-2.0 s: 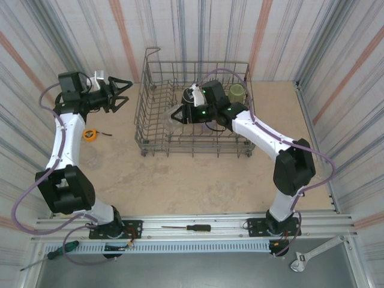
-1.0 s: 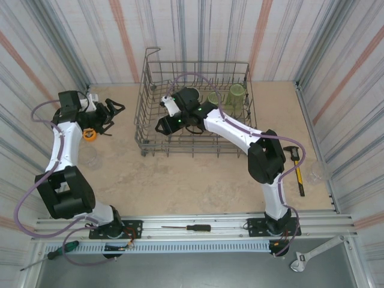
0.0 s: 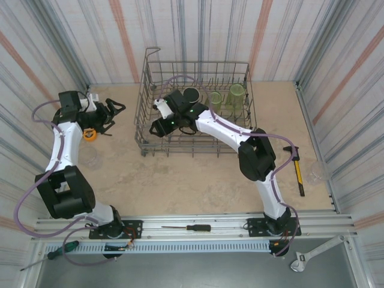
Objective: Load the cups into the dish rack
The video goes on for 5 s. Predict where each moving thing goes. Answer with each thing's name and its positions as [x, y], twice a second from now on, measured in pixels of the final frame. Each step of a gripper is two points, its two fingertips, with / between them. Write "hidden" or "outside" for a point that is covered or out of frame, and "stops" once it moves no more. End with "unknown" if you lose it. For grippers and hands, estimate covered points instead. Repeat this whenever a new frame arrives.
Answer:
clear plastic cup: [155, 129] [151, 135] [150, 137] stops
robot's left gripper: [115, 122]/[125, 108] [115, 122]/[125, 108] [115, 122]/[125, 108] [115, 122]/[125, 108] [115, 122]/[124, 108] [115, 122]/[124, 108] [114, 122]/[124, 108] [111, 126]/[122, 111] [99, 132]/[114, 118] [89, 146]/[107, 132] [82, 153]/[97, 140]
robot's right gripper: [151, 132]/[162, 125] [149, 139]/[158, 130] [146, 141]/[157, 129] [147, 140]/[158, 128] [146, 141]/[159, 127] [145, 136]/[160, 123] [151, 133]/[167, 121] [158, 133]/[175, 121] [177, 133]/[194, 124] [200, 136]/[217, 129] [206, 140]/[221, 134]

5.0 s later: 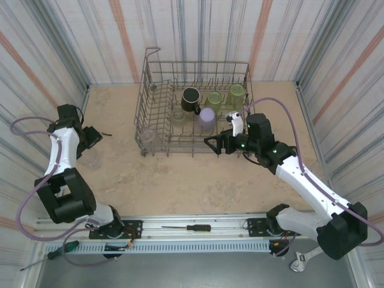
clear plastic cup: [90, 158] [90, 158] [89, 157] [92, 153] [94, 146] [99, 143] [105, 139] [109, 134] [111, 118] [121, 101] [145, 97]
robot's left gripper: [82, 153]/[97, 140] [89, 155]/[97, 148] [94, 154]/[96, 153] [99, 153]/[100, 152] [102, 145]/[103, 144] [108, 138]/[109, 137] [109, 133]/[110, 132] [111, 129]/[112, 128] [113, 112]/[113, 111] [122, 97]/[122, 96] [144, 95]/[145, 94]
robot's right gripper: [206, 140]/[221, 134] [205, 140]/[219, 134] [205, 140]/[219, 134] [205, 139]/[219, 134] [204, 138]/[218, 134] [197, 134]/[212, 130] [191, 127]/[207, 125] [194, 122]/[210, 122] [200, 119]/[214, 120] [198, 116]/[211, 118] [195, 111]/[207, 114]

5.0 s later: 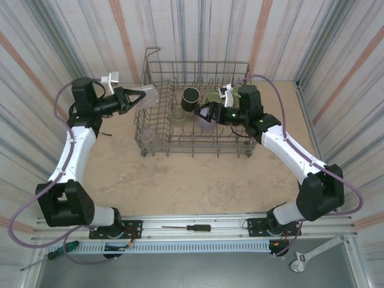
clear plastic cup: [145, 97] [155, 99] [161, 98] [168, 101] [170, 101] [170, 100] stops
robot's left gripper: [144, 95]/[144, 94] [154, 96]/[154, 96] [161, 97]/[161, 97] [167, 100]/[167, 99] [170, 99]/[170, 98] [170, 99]/[170, 98] [170, 99]/[170, 98] [160, 95]/[160, 92] [157, 94]/[157, 90] [153, 94]/[153, 90] [143, 93]/[143, 88]
robot's right gripper: [195, 111]/[207, 114] [190, 109]/[201, 112] [181, 106]/[190, 109] [177, 102]/[184, 105] [174, 99]/[181, 103] [175, 96]/[178, 100] [175, 96]/[178, 100] [176, 95]/[178, 99] [175, 95]/[178, 99] [175, 95]/[179, 99] [177, 93]/[182, 97]

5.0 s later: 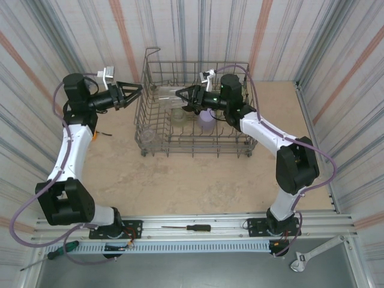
clear plastic cup: [172, 97] [166, 96] [162, 101] [159, 105] [156, 109] [154, 113] [152, 119] stops
robot's left gripper: [141, 92]/[141, 88] [121, 99]/[125, 92] [111, 116]/[119, 102] [111, 124]/[120, 110] stops
robot's right gripper: [177, 93]/[182, 97] [170, 92]/[178, 94] [161, 101]/[173, 100] [155, 106]/[168, 103] [154, 111]/[167, 108] [153, 117]/[165, 112] [151, 122]/[162, 115] [150, 122]/[163, 114] [148, 120]/[163, 111] [148, 103]/[168, 94] [168, 101]/[189, 93]

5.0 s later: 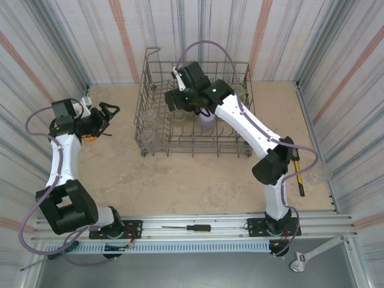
clear plastic cup: [317, 173] hidden hidden hidden hidden hidden hidden hidden hidden [253, 91] [234, 88]
robot's left gripper: [109, 123]/[119, 109] [112, 115]/[122, 102] [115, 106]/[125, 94] [120, 101]/[130, 88] [127, 100]/[136, 88] [129, 100]/[138, 88] [131, 101]/[140, 89] [131, 101]/[140, 89] [131, 93]/[139, 81] [139, 91]/[146, 78] [152, 87]/[157, 74]
robot's right gripper: [167, 101]/[188, 93] [209, 105]/[232, 102] [262, 117]/[285, 125] [288, 142]/[308, 157] [299, 150]/[315, 168] [305, 153]/[320, 170] [308, 160]/[314, 166] [312, 156]/[312, 156] [310, 115]/[310, 116] [262, 87]/[262, 87] [229, 84]/[230, 84]

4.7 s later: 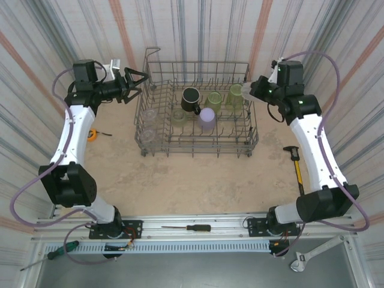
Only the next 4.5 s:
clear plastic cup: [253, 91] [224, 86] [198, 82] [185, 80] [177, 80] [176, 82] [176, 83] [174, 82] [173, 81] [172, 80]
robot's left gripper: [142, 90]/[148, 77] [155, 87]/[159, 74] [162, 86]/[165, 71] [167, 85]/[168, 69] [172, 84]/[172, 72] [173, 86]/[173, 74] [173, 86]/[173, 74] [172, 85]/[172, 74] stops
robot's right gripper: [253, 85]/[253, 85] [223, 84]/[223, 84] [202, 78]/[203, 78] [189, 76]/[189, 76] [181, 76]/[181, 77] [180, 75]/[181, 77] [180, 76]/[183, 80] [190, 79]/[196, 85] [202, 84]/[212, 90] [219, 93]/[232, 100]

